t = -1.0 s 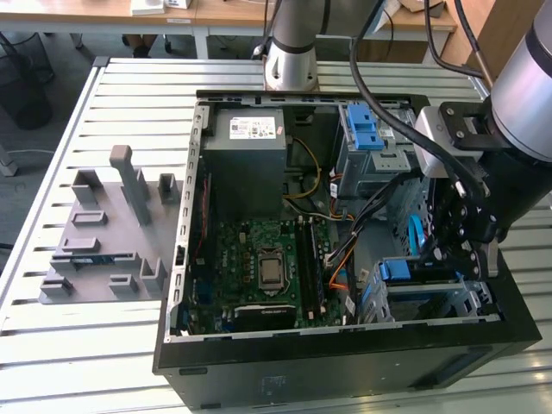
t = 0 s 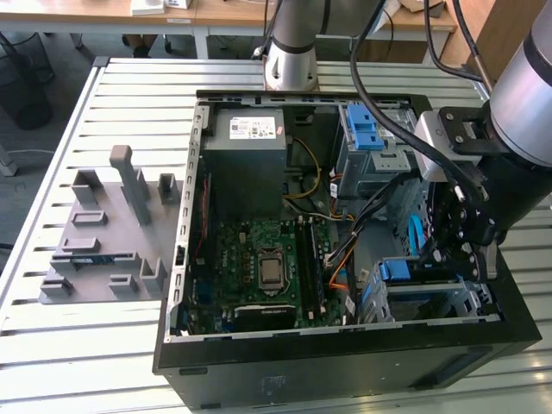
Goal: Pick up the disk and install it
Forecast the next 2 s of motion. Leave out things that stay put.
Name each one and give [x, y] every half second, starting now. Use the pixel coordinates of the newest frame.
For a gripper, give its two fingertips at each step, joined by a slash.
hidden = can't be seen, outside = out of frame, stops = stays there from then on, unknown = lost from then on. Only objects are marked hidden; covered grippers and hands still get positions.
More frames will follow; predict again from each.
black robot gripper: [418, 264]/[423, 267] [420, 259]/[426, 262] [423, 253]/[429, 256] [425, 250]/[430, 254] [426, 248]/[431, 253]

